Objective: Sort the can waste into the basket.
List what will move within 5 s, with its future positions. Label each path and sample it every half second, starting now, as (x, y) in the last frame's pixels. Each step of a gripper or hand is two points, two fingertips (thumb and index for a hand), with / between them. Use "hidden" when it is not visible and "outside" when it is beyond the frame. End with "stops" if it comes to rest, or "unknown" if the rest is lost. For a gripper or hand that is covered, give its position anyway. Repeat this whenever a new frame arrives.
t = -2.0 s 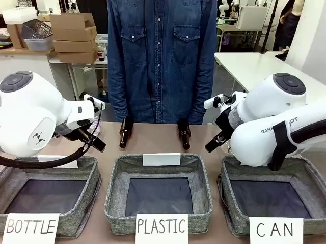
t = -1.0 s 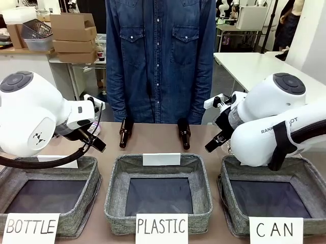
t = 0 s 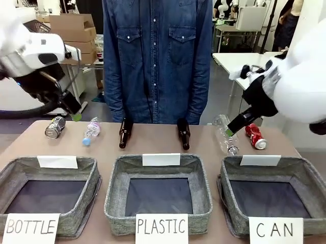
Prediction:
brown glass bottle: (126, 132) (126, 132) (126, 132) (133, 118) (140, 104) (159, 6) hidden (30, 149) (37, 168) (44, 186) (45, 190)
hand on the left: outside outside outside outside outside (154, 4)/(152, 0) outside (51, 154)/(12, 150) (86, 136)/(63, 137) (120, 119)/(114, 124) (124, 119)/(121, 124)
robot's left gripper: (77, 119)/(55, 109) (57, 105)/(44, 109) (12, 64)/(21, 93) (14, 59)/(24, 89) (12, 59)/(23, 90) (15, 80)/(7, 99) (19, 81)/(14, 101) outside outside outside (30, 106)/(17, 117)
robot's right gripper: (248, 122)/(230, 132) (262, 121)/(253, 115) (294, 87)/(309, 59) (295, 90)/(310, 62) stops

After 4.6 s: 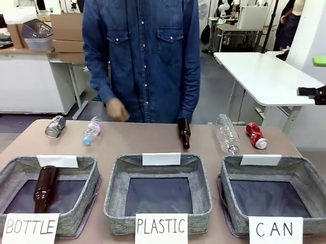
crushed black Pepsi can: (56, 127) (56, 127) (56, 127) (56, 127) (56, 127) (56, 127) (55, 127) (53, 123) (43, 102) hidden hidden
large clear plastic bottle: (227, 135) (227, 135) (227, 135) (227, 135) (199, 86) hidden hidden (150, 172) (161, 192) stops
hand on the left: (127, 116)/(124, 121) (124, 119)/(121, 125) (120, 123)/(117, 129) (126, 123)/(123, 130) (126, 123)/(123, 130) (125, 123)/(122, 130) (124, 123)/(121, 131) (121, 123)/(118, 130) (120, 122)/(117, 129) outside outside
hand on the right: outside outside (176, 123)/(183, 127) (216, 115)/(238, 121) (183, 81)/(203, 101) outside outside (151, 150)/(164, 174) (156, 141)/(165, 158) outside outside
robot's left gripper: outside (32, 109)/(16, 115) (35, 113)/(17, 112) (39, 118)/(20, 119) (57, 123)/(38, 125) (61, 127)/(52, 127) (55, 126)/(53, 126) (58, 124)/(50, 125) (60, 99)/(54, 100) outside outside

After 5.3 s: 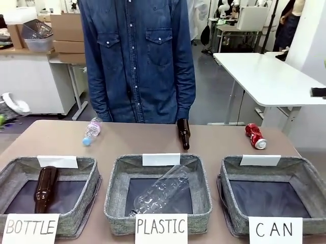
crushed black Pepsi can: (5, 112) (210, 144) (221, 146) (233, 147) (249, 148) (268, 166) (277, 182) (280, 188) (283, 194) (287, 200) (290, 206)
small plastic bottle with blue cap: (92, 131) (92, 131) (101, 118) (110, 105) hidden hidden hidden hidden hidden hidden hidden
robot's left gripper: (8, 124)/(20, 121) (209, 156)/(208, 143) (216, 157)/(214, 143) (243, 156)/(237, 143) (265, 156)/(258, 143) (281, 169)/(277, 158) (290, 190)/(281, 171) (291, 185)/(280, 162) (278, 173)/(261, 155) (269, 168)/(250, 153) (269, 168)/(250, 153)
robot's right gripper: (316, 94)/outside outside outside outside outside outside outside outside outside outside outside

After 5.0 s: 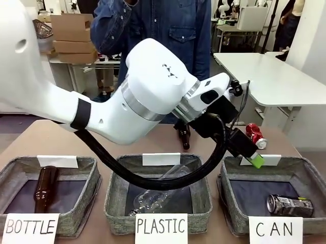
small plastic bottle with blue cap: hidden hidden hidden hidden (136, 109) (132, 159) (129, 194) stops
hand on the left: outside outside outside outside (150, 113)/(125, 122) (145, 142)/(124, 155) (132, 137)/(121, 145) outside outside outside outside
hand on the right: outside outside outside outside outside (188, 124)/(192, 130) outside outside outside outside (176, 125)/(193, 136)
robot's left gripper: (269, 168)/(250, 153) (260, 161)/(239, 152) (191, 107)/(177, 122) (88, 69)/(90, 99) (56, 45)/(66, 80) (64, 51)/(71, 84) stops
robot's right gripper: outside outside outside (288, 106)/(299, 81) (260, 99)/(269, 71) (263, 98)/(272, 70) (263, 98)/(272, 70) (278, 116)/(264, 110) (283, 117)/(267, 114) (272, 129)/(254, 128) (269, 139)/(251, 139)

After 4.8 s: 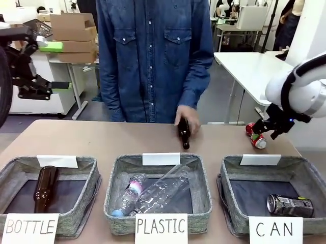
crushed black Pepsi can: (290, 206) (290, 206) (290, 206) (290, 206) (290, 206) (290, 206) (290, 206) (290, 206) (286, 201) (280, 192) (278, 189)
crushed red can: (256, 136) (256, 136) (256, 136) (262, 129) (271, 117) (281, 105) (306, 157) (318, 176) (310, 184) (295, 201) (289, 208)
brown glass bottle: (184, 133) hidden hidden hidden hidden (79, 152) (67, 186) (69, 190) stops
hand on the left: outside outside (149, 51)/(152, 62) (137, 72)/(134, 83) (116, 107)/(105, 118) (96, 142)/(76, 153) (80, 179)/(52, 190) (105, 136)/(93, 144) (119, 111)/(116, 116) (115, 119)/(113, 126) (117, 123)/(114, 130)
hand on the right: (176, 125)/(193, 136) outside outside outside outside (186, 124)/(190, 128) (186, 122)/(189, 126) (182, 124)/(185, 128) (178, 124)/(182, 129) stops
robot's right gripper: (271, 138)/(253, 138) (267, 138)/(249, 139) (260, 138)/(253, 139) (259, 139)/(255, 139) (261, 137)/(254, 138) (281, 108)/(276, 108) (314, 172)/(323, 178) outside (321, 164)/outside (318, 161)/outside (304, 143)/(325, 149)

